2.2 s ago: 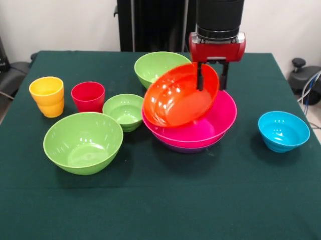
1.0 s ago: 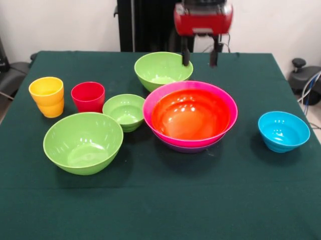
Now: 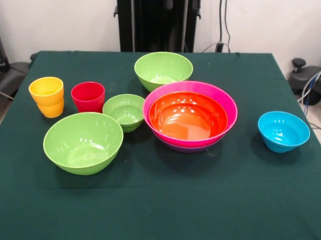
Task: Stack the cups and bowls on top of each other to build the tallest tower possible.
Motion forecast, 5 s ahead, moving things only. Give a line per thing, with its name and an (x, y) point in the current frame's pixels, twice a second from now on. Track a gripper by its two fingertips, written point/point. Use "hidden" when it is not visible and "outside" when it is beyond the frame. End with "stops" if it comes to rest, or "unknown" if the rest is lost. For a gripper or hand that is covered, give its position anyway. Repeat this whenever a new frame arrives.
robot gripper: (169, 8)/(196, 9) (156, 33)/(182, 33) (155, 51)/(178, 50) (138, 52)/(160, 52) (124, 55)/(146, 55) (127, 65)/(150, 64) (124, 68)/(146, 67) (120, 72)/(143, 71) (126, 80)/(148, 79) (125, 85)/(147, 84) (113, 83)/(135, 82)

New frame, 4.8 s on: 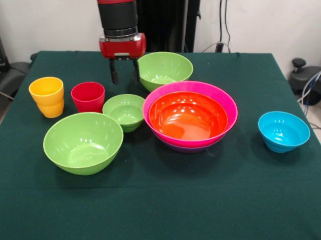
robot gripper: (115, 83)/(137, 83) (111, 83)/(133, 82) (115, 84)/(137, 83) (114, 88)/(136, 87) (114, 101)/(136, 101) (118, 112)/(140, 112) (115, 110)/(137, 109) (109, 98)/(133, 98) (115, 95)/(140, 95) (123, 98)/(147, 97) (119, 95)/(143, 94)

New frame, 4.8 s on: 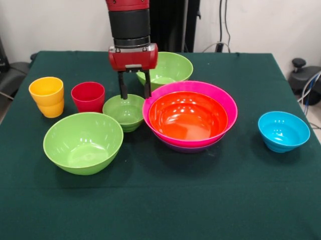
robot gripper: (124, 98)/(148, 97) (110, 91)/(135, 89) (120, 93)/(144, 88) (129, 94)/(152, 86) (137, 93)/(158, 84) (139, 93)/(157, 83) (129, 88)/(145, 77) (118, 82)/(133, 71) (119, 81)/(133, 70) (127, 85)/(140, 73) (135, 89)/(146, 77)

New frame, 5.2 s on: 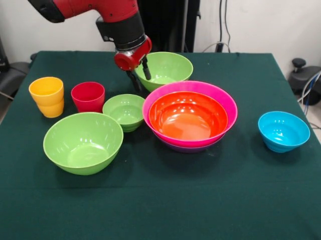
robot gripper: (138, 91)/(148, 79) (134, 92)/(145, 80) (131, 93)/(142, 81) (129, 93)/(140, 80) (123, 85)/(135, 72) (117, 75)/(131, 63) (119, 76)/(133, 64) (123, 82)/(136, 69) (122, 88)/(136, 76) (124, 94)/(138, 81) (127, 98)/(140, 85)

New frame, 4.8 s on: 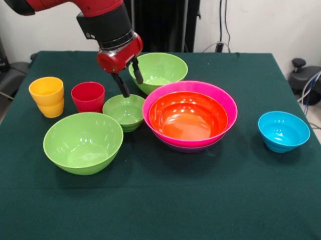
small green bowl: (125, 113) (125, 113) (125, 113) (124, 113) (122, 115) (121, 115) (121, 116) (112, 101) (97, 70) (97, 53) (119, 51)
robot gripper: (127, 97)/(140, 83) (126, 103)/(139, 90) (128, 109)/(141, 96) (130, 110)/(143, 98) (133, 107)/(140, 100) (134, 106)/(138, 100) (133, 106)/(137, 100) (124, 88)/(129, 83) (110, 56)/(116, 51) (111, 39)/(116, 34) (131, 38)/(135, 32)

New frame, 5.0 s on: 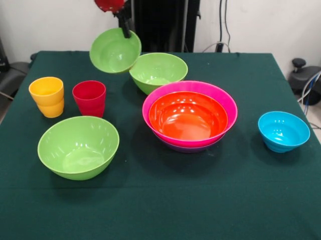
small green bowl: (115, 51) (150, 53) (164, 56) (172, 61) (181, 62) (180, 62) (181, 62) (182, 62) (182, 62) (180, 61) (178, 61)
robot gripper: (127, 37)/(132, 32) (160, 40)/(163, 34) (173, 43)/(176, 37) (180, 48)/(183, 42) (188, 49)/(190, 42) (187, 49)/(190, 42) (188, 49)/(191, 42) (190, 49)/(193, 43) (190, 49)/(193, 43) (189, 48)/(192, 42) (187, 47)/(191, 41)

